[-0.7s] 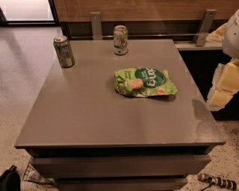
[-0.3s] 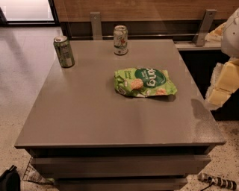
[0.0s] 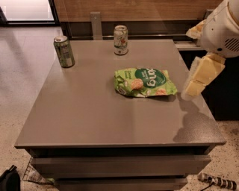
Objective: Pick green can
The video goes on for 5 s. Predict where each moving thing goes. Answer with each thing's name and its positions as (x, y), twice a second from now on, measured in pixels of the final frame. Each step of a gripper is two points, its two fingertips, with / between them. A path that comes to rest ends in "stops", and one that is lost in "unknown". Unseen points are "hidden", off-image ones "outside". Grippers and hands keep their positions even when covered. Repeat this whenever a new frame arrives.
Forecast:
green soda can: (64, 52) (64, 52) (64, 52) (64, 52) (64, 52) (64, 52) (64, 52) (64, 52) (64, 52) (62, 53) (60, 54)
robot gripper: (185, 97)/(187, 34) (148, 91)/(153, 33) (124, 87)/(133, 32) (111, 83)/(123, 31) (105, 79)/(118, 29) (92, 75)/(108, 31) (78, 71)/(97, 33) (66, 67)/(85, 35) (56, 62)/(73, 35) (50, 56)/(62, 38) (50, 54)/(60, 40)

